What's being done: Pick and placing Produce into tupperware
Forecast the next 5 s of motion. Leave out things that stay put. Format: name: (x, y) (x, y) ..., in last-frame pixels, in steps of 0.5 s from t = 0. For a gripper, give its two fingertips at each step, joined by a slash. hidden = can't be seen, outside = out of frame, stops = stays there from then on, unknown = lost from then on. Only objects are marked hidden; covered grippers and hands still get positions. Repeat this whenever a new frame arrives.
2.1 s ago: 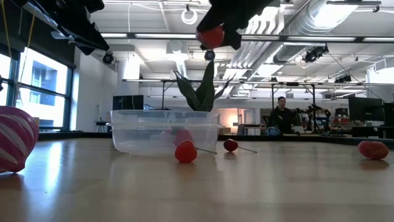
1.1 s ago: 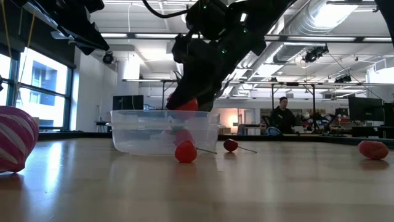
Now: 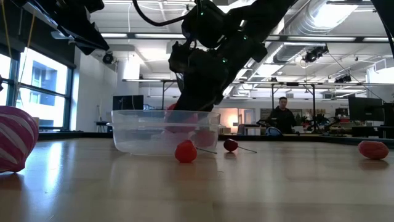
large red tomato: (182, 118) (183, 124) (186, 128) stops
robot's right gripper: (169, 124)/(172, 130) (170, 126)/(173, 130) (169, 126)/(172, 129) (165, 114)/(168, 119) (197, 91)/(199, 94) (247, 94)/(251, 96) (257, 124)/(257, 126) (247, 140)/(248, 138) (229, 153)/(231, 149) (225, 155)/(227, 150) (230, 159)/(232, 156)

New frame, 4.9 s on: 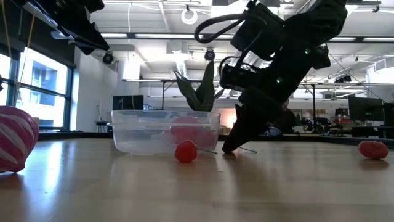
robot's right gripper: (229, 158)/(231, 155) (233, 161)/(235, 158) (235, 162)/(237, 159) (235, 161)/(236, 159) (241, 140)/(242, 140) (238, 137)/(238, 137) (231, 138)/(233, 139) (230, 148)/(232, 146) (228, 153)/(229, 150) (227, 154)/(229, 151) (229, 154)/(229, 153)

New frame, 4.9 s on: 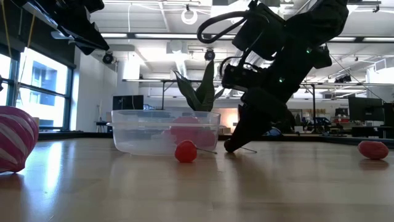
dark red cherry: (231, 145) (232, 144) (225, 95) (195, 87) (172, 112) (173, 134) (175, 143) stops
robot's right gripper: (228, 154)/(229, 152) (229, 152)/(229, 151) (231, 110)/(232, 110) (184, 75)/(185, 77) (166, 128)/(166, 129) (171, 132)/(172, 132) (172, 128)/(172, 128) (202, 70)/(202, 72) (238, 81)/(238, 86) (210, 105)/(210, 111) (181, 137)/(183, 134)

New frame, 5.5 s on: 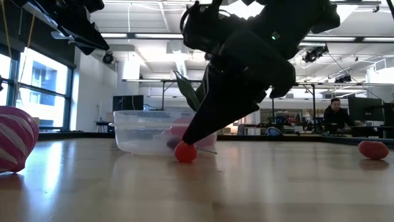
bright red cherry: (186, 152) (185, 151) (184, 151) (174, 141) (161, 84) (168, 77) (155, 107) (156, 122) (154, 127) (154, 134) (154, 139)
robot's right gripper: (185, 143)/(186, 139) (179, 162)/(181, 157) (180, 162)/(182, 158) (180, 161)/(181, 157) (161, 94)/(162, 93) (168, 85)/(169, 85) (155, 113)/(155, 113) (156, 126)/(157, 125) (153, 129)/(154, 129) (151, 133)/(152, 132) (150, 133)/(152, 132)

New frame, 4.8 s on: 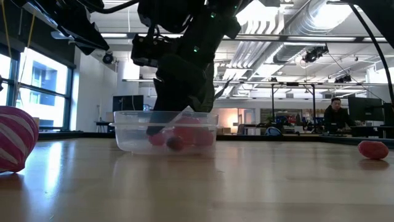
bright red cherry: (157, 139) (147, 139) stops
robot's right gripper: (150, 133)/(152, 132) (171, 114)/(172, 112) (238, 79)/(238, 76) (283, 66)/(285, 60) (246, 94)/(248, 92) (270, 101)/(274, 105) (338, 94)/(346, 104) (367, 127)/(377, 134) (366, 147)/(377, 151) (366, 161)/(375, 163) (359, 160)/(367, 161)

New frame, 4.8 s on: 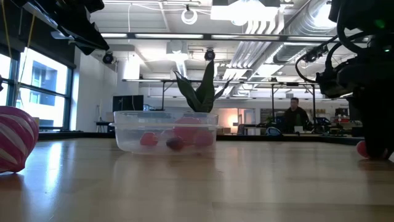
oblong reddish potato: (371, 150) (371, 150) (371, 150) (371, 150) (371, 147) (325, 123) (220, 89) (175, 110) (173, 133) (172, 137) (171, 139)
robot's right gripper: (362, 160)/(371, 162) (353, 158)/(360, 159) (357, 160)/(366, 161) (363, 161)/(372, 163) (366, 162)/(374, 163) (309, 106)/(314, 111) (198, 52)/(202, 58) (158, 116)/(162, 118) (162, 134)/(166, 135) (163, 134)/(167, 135) (159, 127)/(164, 128)

